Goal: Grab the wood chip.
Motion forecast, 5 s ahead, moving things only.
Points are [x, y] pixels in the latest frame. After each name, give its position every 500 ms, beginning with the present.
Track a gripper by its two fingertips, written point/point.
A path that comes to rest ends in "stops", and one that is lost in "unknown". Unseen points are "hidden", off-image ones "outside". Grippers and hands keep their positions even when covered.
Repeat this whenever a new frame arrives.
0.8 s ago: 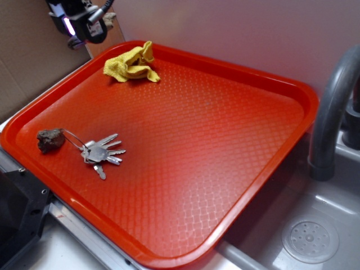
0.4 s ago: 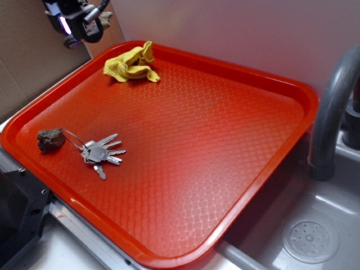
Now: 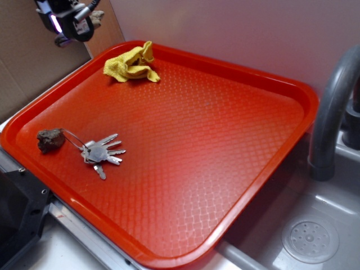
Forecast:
wood chip: [80, 28] [71, 27] [67, 24] [71, 17] [73, 16] stops
robot's right gripper: [78, 29]/[91, 33] [68, 26]/[80, 30] [60, 24]/[73, 29] [66, 15]/[81, 18] [68, 16]/[82, 20] stops

